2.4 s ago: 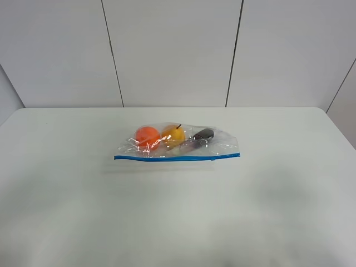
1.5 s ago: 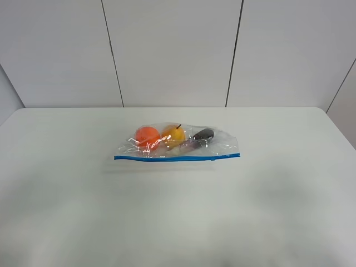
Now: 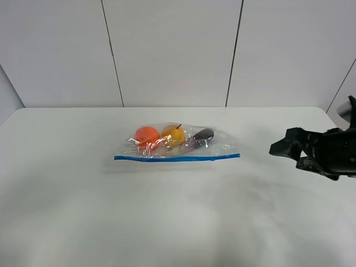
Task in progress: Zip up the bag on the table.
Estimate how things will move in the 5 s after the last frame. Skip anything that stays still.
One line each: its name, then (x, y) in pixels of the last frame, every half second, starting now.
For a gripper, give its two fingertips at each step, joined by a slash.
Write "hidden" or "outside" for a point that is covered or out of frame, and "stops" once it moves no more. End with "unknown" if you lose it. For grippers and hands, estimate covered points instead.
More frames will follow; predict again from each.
clear zip bag of fruit with blue zipper: (177, 143) (177, 143) (177, 143) (177, 143) (177, 143) (177, 143) (177, 144) (177, 144) (174, 141) (171, 138) (169, 137)
right gripper: (270, 150)/(296, 164) (241, 142)/(261, 155) (235, 145)/(253, 156) (230, 144)/(247, 155) (226, 144)/(240, 154) (224, 144)/(235, 153) (226, 147)/(232, 151) (228, 147)/(229, 149) (225, 141)/(225, 143) (221, 135)/(222, 137) (219, 133)/(219, 134)

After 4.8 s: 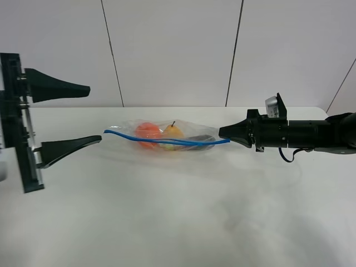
left gripper: (90, 90)/(101, 138) (146, 101)/(150, 139) (192, 129)/(189, 162) (204, 120)/(203, 151) (204, 123)/(203, 149) (205, 128)/(204, 147) (206, 135)/(206, 139) (201, 132)/(201, 137) (204, 136)/(204, 140) (207, 134)/(207, 138) (207, 134)/(207, 137)
right gripper: (219, 132)/(220, 133) (219, 132)/(219, 133) (219, 125)/(220, 126) stops

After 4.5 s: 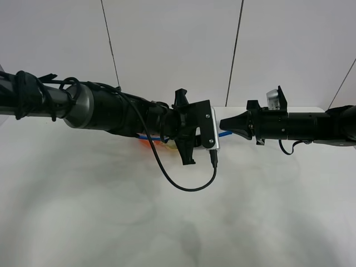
clear zip bag of fruit with blue zipper: (172, 134) (172, 134) (173, 134) (173, 134) (176, 130) (177, 128) (180, 126) stops
left gripper: (207, 134)/(207, 137) (207, 134)/(207, 137) (207, 134)/(207, 137) (205, 135)/(205, 138) (196, 130)/(196, 132) (182, 125)/(182, 127) (162, 117)/(162, 119) (148, 112)/(148, 115) (136, 110)/(136, 112) (133, 109)/(133, 111) (130, 108)/(130, 111)

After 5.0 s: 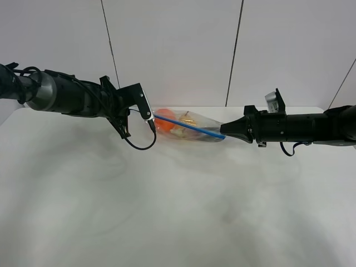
left gripper: (130, 108)/(130, 111) (127, 108)/(127, 110) (125, 109)/(126, 111) (124, 107)/(127, 115) (123, 106)/(129, 116) (125, 105)/(132, 113) (151, 99)/(140, 109) (174, 82)/(167, 101) (193, 67)/(191, 92) (178, 72)/(174, 88) (93, 112)/(90, 121)
right gripper: (220, 129)/(221, 130) (221, 129)/(221, 131) (221, 129)/(222, 131) (220, 128)/(226, 134) (219, 126)/(228, 136) (219, 127)/(228, 136) (220, 129)/(227, 138) (220, 131)/(228, 139) (221, 133)/(229, 141) stops

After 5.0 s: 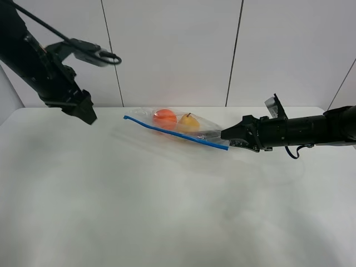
left gripper: (93, 114)/(91, 123) (83, 90)/(82, 99) (53, 60)/(53, 70) (17, 33)/(14, 45) outside outside outside outside outside outside outside

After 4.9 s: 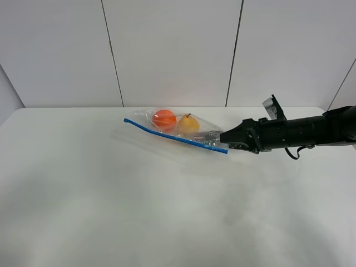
right gripper: (220, 138)/(228, 146) (220, 142)/(226, 148) (221, 147)/(224, 151) (228, 156)/(231, 159) (233, 147)/(241, 156) (236, 139)/(241, 155) (253, 148)/(260, 162) (266, 145)/(273, 154) (283, 108)/(290, 111) (306, 76)/(312, 72) (340, 49)/(344, 40)

